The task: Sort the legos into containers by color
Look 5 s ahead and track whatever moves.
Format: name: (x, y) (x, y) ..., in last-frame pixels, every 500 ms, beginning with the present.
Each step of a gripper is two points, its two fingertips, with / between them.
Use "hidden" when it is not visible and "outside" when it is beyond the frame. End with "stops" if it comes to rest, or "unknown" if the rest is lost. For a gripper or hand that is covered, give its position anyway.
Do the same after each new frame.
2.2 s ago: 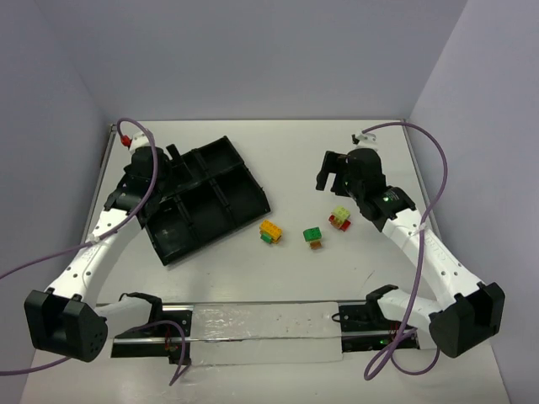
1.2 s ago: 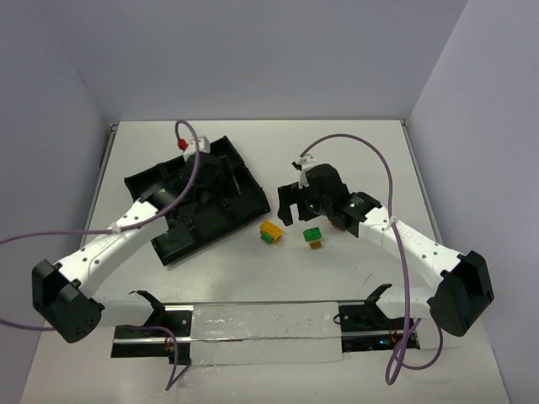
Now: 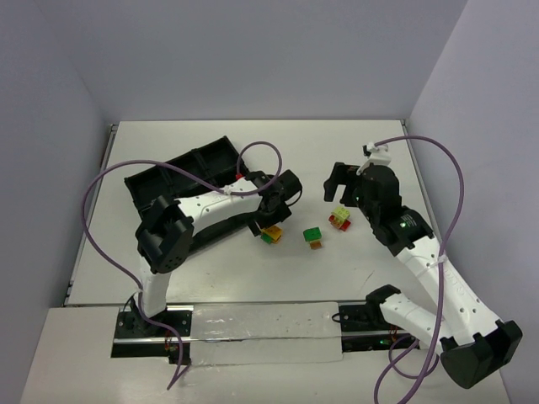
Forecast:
yellow rectangular brick: (270, 229) (270, 230) (270, 231) (269, 230) (266, 222) (266, 200) (270, 193) (265, 184) stops
yellow curved brick: (272, 236) (272, 237) (272, 238) (271, 237) (268, 228) (277, 202) (283, 194) (280, 185) stops
green brick: (267, 237) (266, 238) (264, 239) (264, 237) (264, 225) (274, 201) (279, 193) (275, 184) stops
robot's left gripper: (260, 233)/(279, 221) (263, 233)/(275, 226) (265, 234)/(273, 229) (267, 233)/(275, 230) (261, 221)/(271, 221) (262, 200)/(269, 200) (265, 193)/(269, 193) (264, 184)/(267, 182) stops
robot's right gripper: (326, 183)/(355, 185) (325, 186)/(354, 189) (325, 189)/(354, 191) (325, 190)/(353, 193) (328, 188)/(356, 191) (302, 196)/(323, 192) (290, 200)/(306, 195) (285, 198)/(303, 191) (280, 188)/(292, 186) (277, 184)/(280, 182) (277, 185)/(277, 184)

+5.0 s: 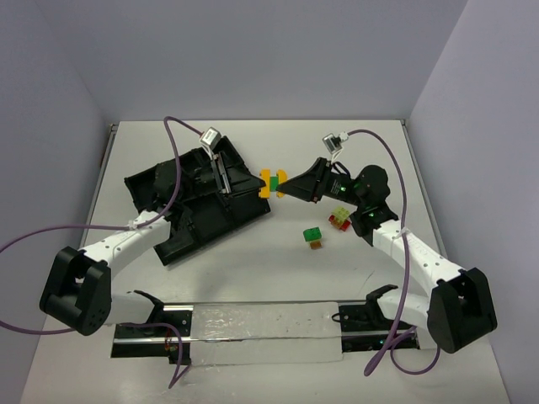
yellow rectangular brick: (264, 183) (252, 177) (224, 155) (214, 163) (216, 156) (216, 153) (216, 157) (216, 157) (216, 157) hidden (216, 157)
yellow curved brick: (281, 183) (292, 185) (307, 183) (317, 186) (322, 180) (324, 176) (319, 175) (304, 177) (288, 181) (285, 181) (284, 183)
green brick: (274, 183) (284, 185) (300, 182) (310, 184) (314, 179) (316, 174) (312, 174) (297, 177) (280, 182) stops
robot's left gripper: (265, 183)/(264, 181) (255, 180)/(255, 178) (219, 155)/(225, 149) (208, 156)/(215, 151) (210, 152)/(217, 148) (210, 152)/(220, 147) (206, 158)/(227, 148) (229, 138)/(250, 136) (238, 171)/(250, 183) (258, 176)/(268, 199) (267, 178)/(275, 202)
robot's right gripper: (277, 186)/(278, 185) (285, 189)/(286, 188) (303, 183)/(309, 184) (311, 188)/(319, 189) (314, 186)/(322, 186) (317, 179)/(326, 180) (315, 176)/(324, 177) (295, 179)/(302, 181) (284, 181)/(286, 183) (281, 181)/(282, 185) (281, 183)/(282, 187)

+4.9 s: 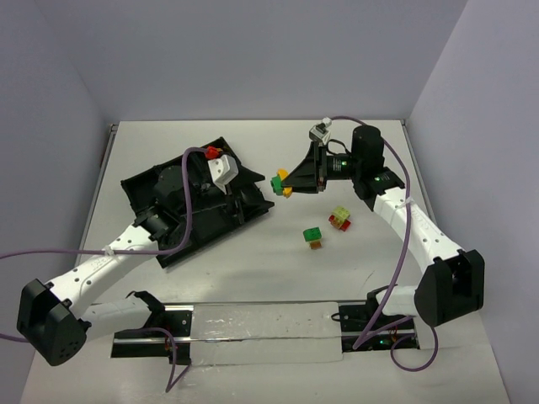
yellow curved brick: (285, 183) (282, 185) (279, 188) (281, 186) (289, 182) (298, 179) (302, 178) (302, 179) (274, 163) (239, 150) (218, 158)
green brick: (277, 184) (275, 187) (272, 188) (270, 186) hidden hidden (200, 186) (209, 202) (206, 211) (202, 214) (202, 214)
robot's left gripper: (265, 177)/(274, 202) (269, 176)/(277, 200) (271, 178)/(277, 196) (270, 183)/(273, 192) (248, 180)/(254, 187) (201, 160)/(210, 158) (198, 179)/(206, 176) (192, 200)/(211, 193) (189, 179)/(216, 168) (171, 171)/(198, 155) (172, 176)/(198, 160)
robot's right gripper: (281, 183)/(282, 187) (279, 186)/(280, 190) (275, 189)/(276, 193) (276, 186)/(277, 191) (281, 179)/(284, 183) (294, 178)/(301, 181) (296, 179)/(303, 182) (296, 180)/(303, 183) (276, 175)/(284, 177) (229, 141)/(238, 142) (215, 154)/(225, 155)

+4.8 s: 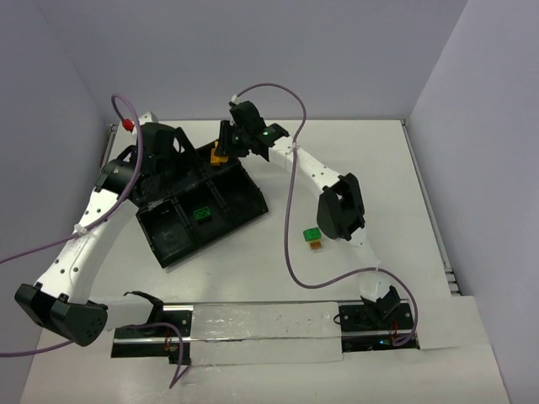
yellow curved brick: (221, 152) (213, 168) (223, 168) stops
green brick: (312, 235) (312, 235) (312, 235) (312, 235) (312, 235) (312, 235) (312, 235) (310, 231) (310, 230) (306, 228) (301, 222)
brown and pale green lego piece: (315, 243) (315, 243) (315, 243) (315, 243) (315, 243) (315, 243) (315, 243) (310, 234) (308, 231) (304, 230) (296, 222)
robot's left gripper: (172, 177)/(199, 160) (171, 180)/(198, 164) (164, 175)/(192, 159) (180, 171)/(207, 158) (183, 171)/(210, 158) (186, 173)/(213, 163) (184, 173)/(212, 163) (182, 171)/(210, 162) stops
robot's right gripper: (217, 154)/(226, 154) (203, 143)/(224, 144) (250, 150)/(274, 148) (320, 217)/(343, 221) (303, 230)/(329, 229) (294, 229)/(319, 239) (296, 224)/(320, 238) (292, 217)/(317, 228) (294, 218)/(317, 223) (298, 224)/(314, 226) (300, 225)/(314, 227)

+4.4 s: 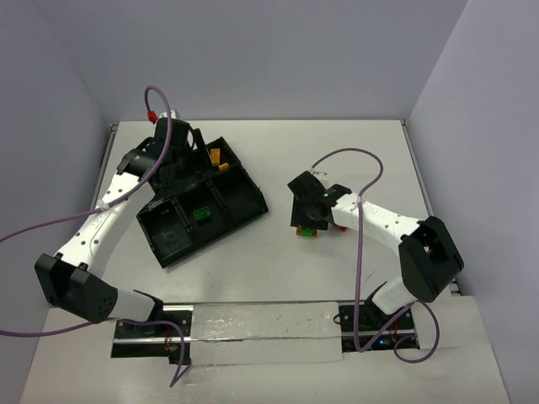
green brick: (307, 230) (302, 224) (298, 217) (289, 207) (278, 194) (278, 194) (278, 194) (278, 194) (279, 194) (283, 189) (292, 179)
brown and pale green lego piece: (307, 231) (298, 224) (290, 217) (278, 206) (265, 195) (265, 195) (265, 195) (265, 195) (266, 195) (265, 192) (256, 189)
robot's left gripper: (179, 173)/(207, 163) (179, 173)/(207, 163) (179, 173)/(207, 163) (201, 178)/(225, 172) (238, 189)/(247, 182) (257, 191)/(264, 185) (260, 195)/(267, 191) (265, 193)/(266, 192) (265, 192)/(267, 191) (257, 188)/(259, 187) (247, 184)/(249, 183)
robot's right gripper: (297, 224)/(314, 226) (300, 225)/(314, 226) (303, 226)/(313, 227) (278, 199)/(288, 199) (272, 189)/(281, 190) (272, 190)/(282, 190) (272, 190)/(281, 190) (271, 190)/(281, 190) (273, 189)/(283, 189) (278, 182)/(288, 183) (289, 175)/(300, 175)

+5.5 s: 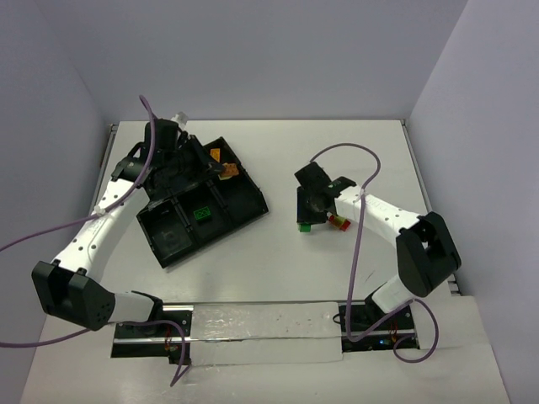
brown and pale green lego piece: (228, 171) (224, 172) (237, 164) (240, 163) (238, 172) (238, 177) (239, 181) (239, 186) (237, 186) (235, 187) (242, 187)
robot's left gripper: (222, 169)/(223, 168) (217, 170)/(219, 169) (227, 160)/(228, 158) (232, 161)/(233, 159) (230, 168)/(231, 167) (230, 174)/(232, 173) (234, 181)/(236, 180) (234, 182)/(236, 181) (232, 182)/(234, 182) (231, 184)/(233, 183) (218, 183)/(240, 175)
robot's right gripper: (300, 222)/(310, 222) (294, 223)/(309, 224) (280, 195)/(302, 196) (264, 163)/(281, 161) (267, 165)/(274, 163) (267, 173)/(283, 172) (256, 198)/(270, 180) (243, 198)/(250, 174) (234, 202)/(238, 178) (229, 194)/(231, 182) (233, 194)/(235, 182)

